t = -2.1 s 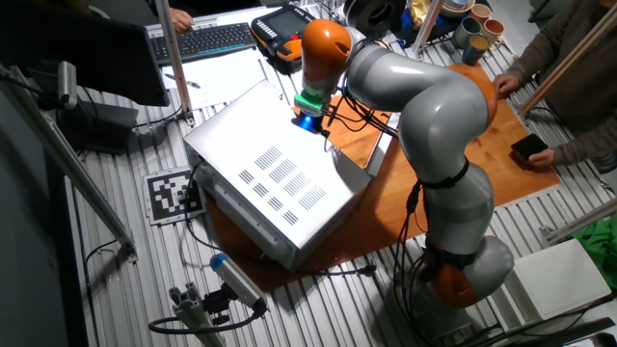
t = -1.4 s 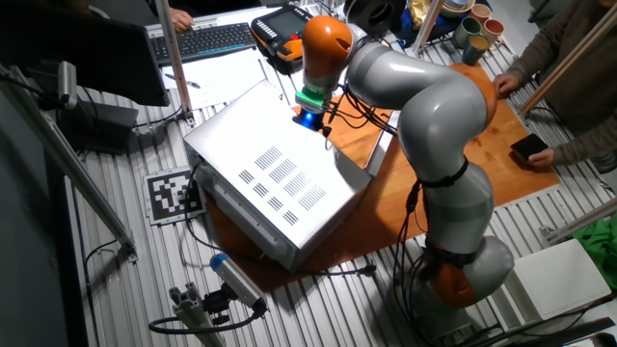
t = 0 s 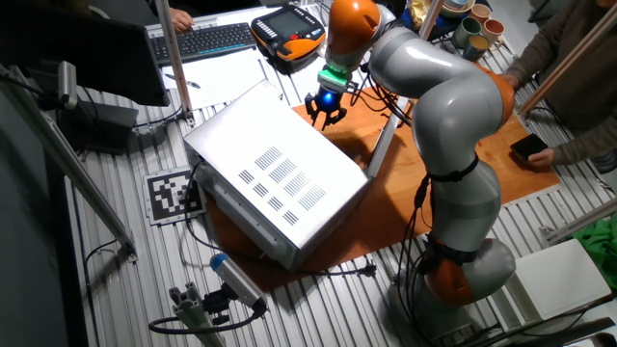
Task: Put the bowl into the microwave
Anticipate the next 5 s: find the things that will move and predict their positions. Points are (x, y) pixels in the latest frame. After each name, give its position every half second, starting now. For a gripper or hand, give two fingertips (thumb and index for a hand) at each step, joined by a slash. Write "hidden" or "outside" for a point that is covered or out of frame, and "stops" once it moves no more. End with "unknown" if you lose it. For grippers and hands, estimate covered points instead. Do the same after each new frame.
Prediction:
gripper: (313, 125)/(321, 128) (318, 124)/(321, 125) (315, 129)/(315, 129) (310, 135)/(310, 135) (308, 139)/(308, 139) (306, 143)/(306, 143) (305, 145)/(305, 145) (304, 147)/(304, 147) (305, 148)/(305, 148) stops

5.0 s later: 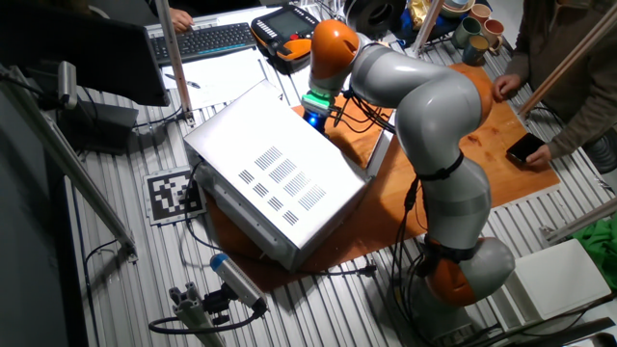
gripper: (303, 152)/(303, 152) (303, 153)/(303, 153) (301, 155)/(301, 155) (303, 150)/(303, 150) (312, 134)/(312, 134) (329, 120)/(329, 120) (339, 121)/(339, 121) (335, 120)/(335, 120) (335, 120)/(335, 120) (347, 118)/(347, 118) (370, 110)/(370, 110)

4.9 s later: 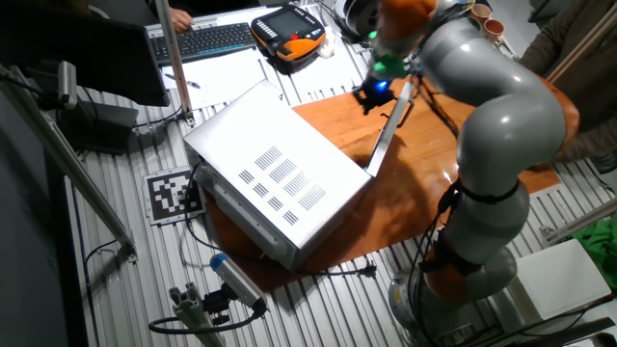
microwave door: (383, 142) (383, 142) (383, 142) (382, 141) (376, 137) (368, 135) (358, 133) (346, 132) (335, 134) (329, 138) (326, 141)
gripper: (365, 112)/(365, 112) (388, 106)/(388, 106) (402, 107)/(402, 107) (413, 106)/(413, 106) (399, 102)/(399, 102) (383, 97)/(383, 97) (368, 98)/(368, 98) (353, 106)/(353, 106) (340, 116)/(340, 116) (332, 128)/(332, 128) (331, 136)/(331, 136)

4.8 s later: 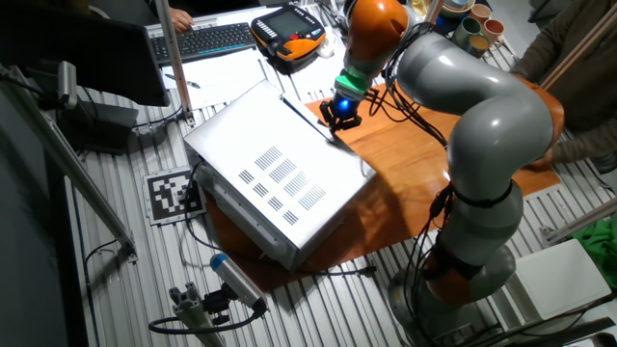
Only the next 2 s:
human hand on the left: (191, 23)/(185, 31) (191, 23)/(185, 31) (191, 23)/(185, 31) (199, 19)/(193, 29) (208, 14)/(202, 26)
gripper: (331, 133)/(331, 133) (331, 138)/(331, 138) (334, 125)/(334, 125) (348, 104)/(348, 104) (366, 98)/(366, 98)

